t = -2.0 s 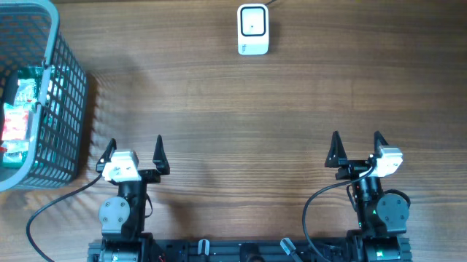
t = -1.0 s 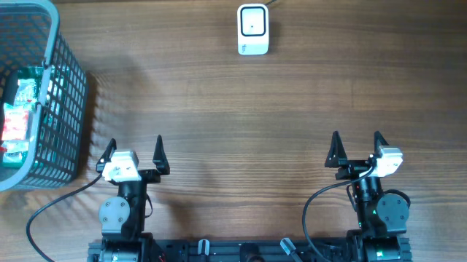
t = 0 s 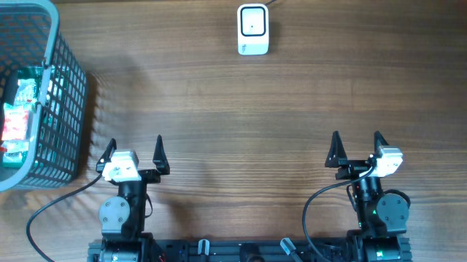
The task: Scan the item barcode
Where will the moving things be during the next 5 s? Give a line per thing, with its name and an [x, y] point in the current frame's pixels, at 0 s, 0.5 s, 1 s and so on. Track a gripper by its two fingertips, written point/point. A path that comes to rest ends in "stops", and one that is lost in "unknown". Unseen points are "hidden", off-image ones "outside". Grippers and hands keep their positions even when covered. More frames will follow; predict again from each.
robot's left gripper: [116, 140]/[156, 137] [116, 140]/[156, 137] [116, 140]/[156, 137] [116, 140]/[156, 137] [116, 140]/[156, 137] [116, 140]/[156, 137] [110, 132]/[153, 130] [88, 131]/[138, 130] [50, 48]/[112, 41] outside outside

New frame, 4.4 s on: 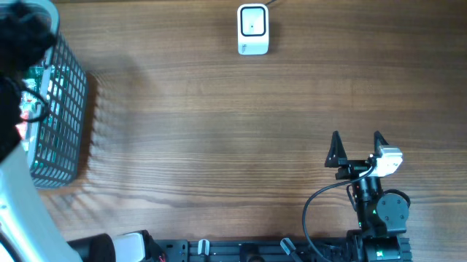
robot's left gripper: outside/[18, 16] outside outside outside/[12, 102] [4, 142]/[36, 113] outside/[34, 117] [8, 145]/[42, 121] [10, 145]/[44, 122] [29, 149]/[48, 136] outside outside

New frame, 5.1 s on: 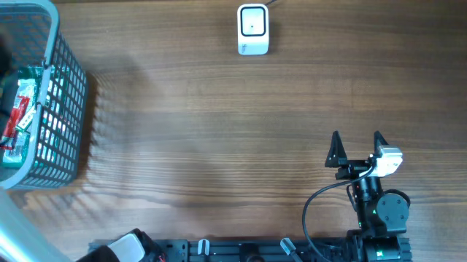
robot's left gripper: outside/[6, 38] [176, 81]/[198, 74] [265, 129]/[284, 130] [271, 144]/[294, 147] [266, 144]/[302, 148] [270, 123]/[308, 126] [189, 51]/[234, 48] outside [13, 121]/[38, 93] [47, 128]/[62, 111] [58, 120]/[59, 119]

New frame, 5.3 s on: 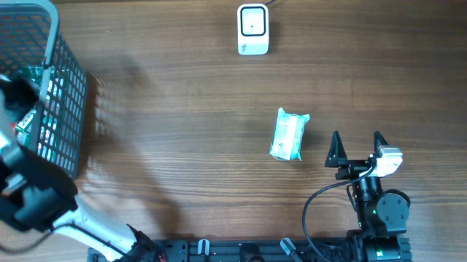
small red tissue pack: hidden hidden [169, 76] [244, 116] [252, 129] stops
robot's left gripper: [34, 100]/[35, 99] [0, 55]/[1, 54] [165, 72]/[166, 72] [243, 112]/[244, 112] [244, 124]/[267, 123] [229, 92]/[263, 93] [241, 102]/[278, 109] [151, 92]/[190, 83] [132, 95]/[170, 83] stops

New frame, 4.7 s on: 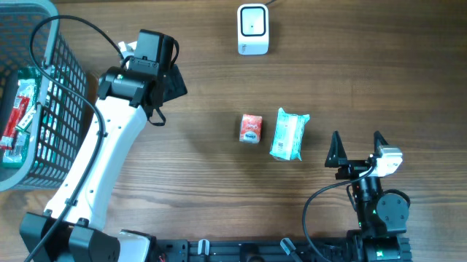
teal wipes packet: [289, 135] [289, 135] [289, 135] [289, 135] [289, 135] [289, 135] [289, 135] [289, 135] [289, 134] [291, 130] [298, 136]
robot's left gripper: [132, 95]/[170, 82] [132, 94]/[170, 82] [144, 96]/[181, 84] [134, 95]/[170, 81] stops
robot's right gripper: [336, 133]/[374, 133] [336, 133]/[374, 133] [336, 133]/[374, 133] [334, 134]/[371, 132] [333, 135]/[366, 134] [325, 116]/[355, 122] [305, 135]/[323, 139] [291, 136]/[306, 138] [293, 137]/[303, 138] [296, 135]/[297, 135] [293, 117]/[294, 117]

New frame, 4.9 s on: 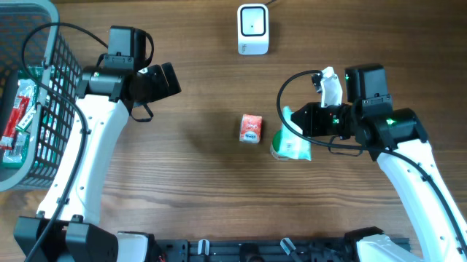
teal wipes packet: [296, 135] [309, 143] stops
robot's right gripper: [293, 117]/[293, 117] [308, 126]/[315, 126] [305, 137]/[321, 138] [298, 112]/[326, 116] [280, 123]/[313, 137] [271, 134]/[304, 148] [264, 144]/[295, 155] [269, 145]/[289, 146] [263, 146]/[296, 134] [260, 134]/[295, 138] [259, 134]/[290, 149]

